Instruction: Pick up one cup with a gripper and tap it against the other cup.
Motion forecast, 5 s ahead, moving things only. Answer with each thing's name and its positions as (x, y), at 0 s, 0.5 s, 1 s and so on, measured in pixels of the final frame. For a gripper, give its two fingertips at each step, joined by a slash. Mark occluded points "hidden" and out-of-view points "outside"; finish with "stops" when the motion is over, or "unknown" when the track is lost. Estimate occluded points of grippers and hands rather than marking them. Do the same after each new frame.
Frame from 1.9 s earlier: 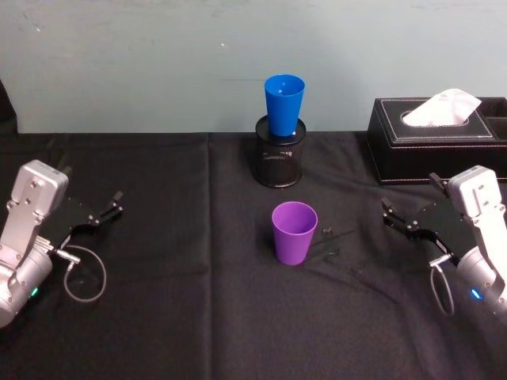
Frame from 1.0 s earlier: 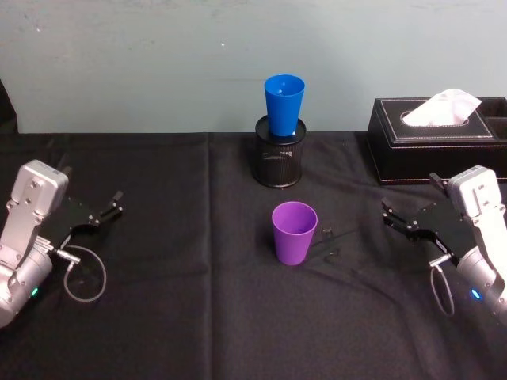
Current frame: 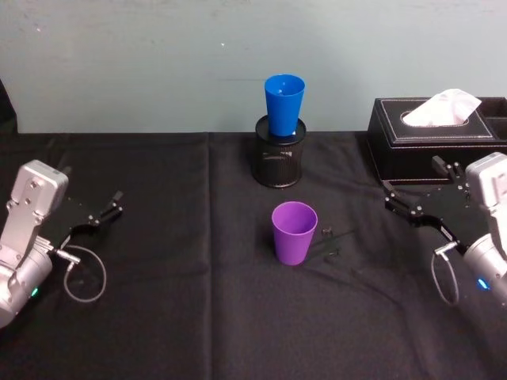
purple plastic cup: (294, 232) (294, 232) (294, 232) (294, 232) (294, 231) (293, 229) (291, 230) (291, 230) (292, 230) (292, 226) (294, 207)
robot's right gripper: (387, 185)/(434, 161) (350, 239)/(389, 208) (317, 257)/(351, 226) (291, 249)/(324, 218) (278, 237)/(311, 209) (273, 229)/(306, 202) (269, 229)/(302, 202) (269, 232)/(303, 205) (271, 230)/(300, 206) (273, 225)/(297, 205) (273, 205)/(297, 182)

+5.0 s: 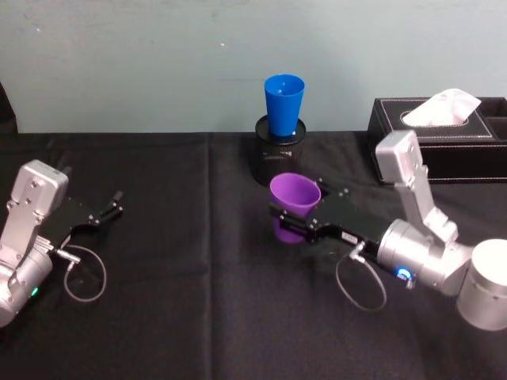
purple plastic cup: (294, 207) (296, 180) (296, 167) (297, 162) stops
robot's right gripper: (273, 205)/(297, 182) (274, 177)/(298, 151) (274, 161)/(299, 136) (274, 161)/(299, 136) (274, 161)/(299, 136) (275, 161)/(299, 136) (274, 161)/(299, 136) (275, 161)/(299, 136) (275, 161)/(299, 136) (275, 161)/(299, 136) (274, 165)/(299, 142)

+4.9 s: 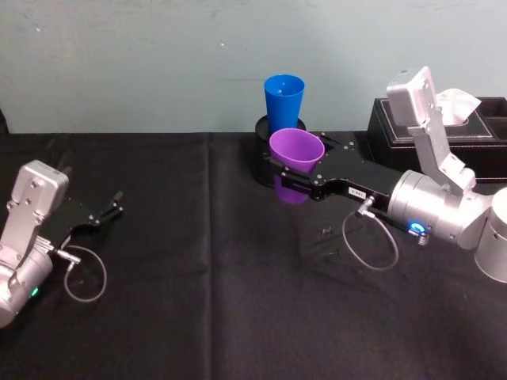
purple plastic cup: (295, 165) (291, 151) (286, 138) (284, 128) (284, 120) (284, 112) stops
robot's right gripper: (274, 164)/(298, 140) (271, 155)/(295, 135) (268, 132)/(292, 114) (264, 124)/(288, 107) (266, 114)/(290, 98) (266, 107)/(290, 91) stops

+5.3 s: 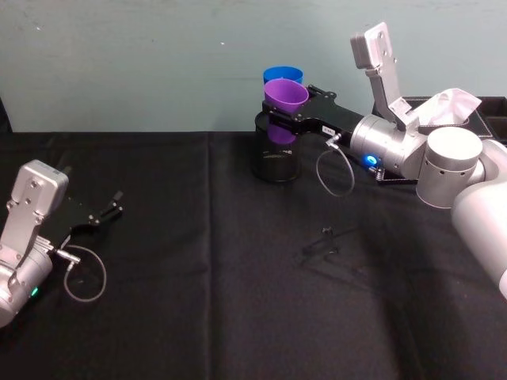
purple plastic cup: (284, 110) (284, 110) (284, 110) (284, 110) (283, 113) (280, 119) (286, 150) (293, 183) (300, 217) (298, 222) (297, 227)
robot's right gripper: (266, 105)/(290, 90) (266, 105)/(290, 90) (266, 105)/(290, 90) (266, 105)/(290, 90) (266, 105)/(290, 89) (260, 115)/(284, 97) (265, 149)/(287, 126) (280, 199)/(299, 174) (282, 218)/(301, 195) (280, 226)/(299, 202) (279, 227)/(298, 204)

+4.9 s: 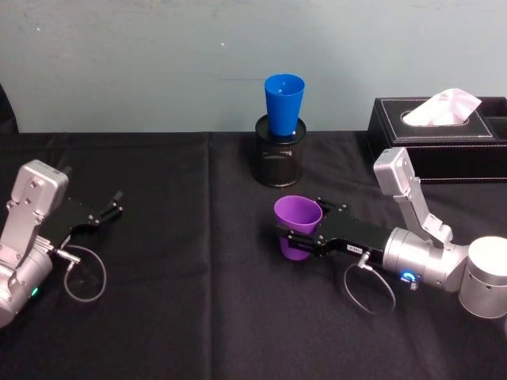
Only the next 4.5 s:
robot's right gripper: (279, 227)/(298, 204) (278, 230)/(301, 201) (278, 229)/(303, 196) (294, 183)/(327, 155) (339, 156)/(381, 143) (354, 165)/(398, 154) stops

